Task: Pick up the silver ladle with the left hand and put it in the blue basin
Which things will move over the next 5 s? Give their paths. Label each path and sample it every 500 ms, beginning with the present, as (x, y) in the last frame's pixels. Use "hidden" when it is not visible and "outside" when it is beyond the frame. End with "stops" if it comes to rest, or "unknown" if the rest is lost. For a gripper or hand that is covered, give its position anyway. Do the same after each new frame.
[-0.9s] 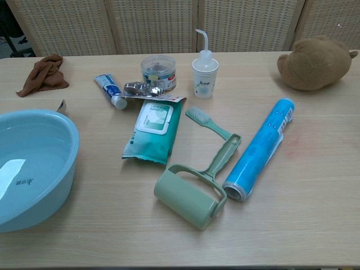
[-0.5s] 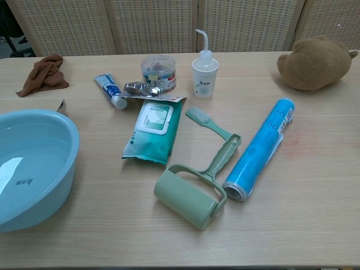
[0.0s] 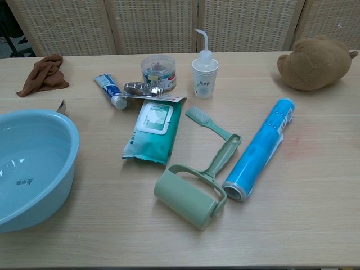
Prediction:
silver ladle: (39, 117) (39, 117) (39, 117) (39, 117) (39, 117) (39, 117) (40, 117) (38, 101) (31, 80) (20, 109) (13, 164)

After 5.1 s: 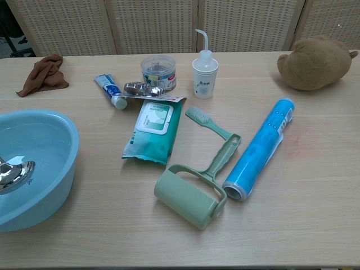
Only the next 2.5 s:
silver ladle: (12, 175) (19, 190) (30, 172) (22, 165) (14, 158) (9, 154)

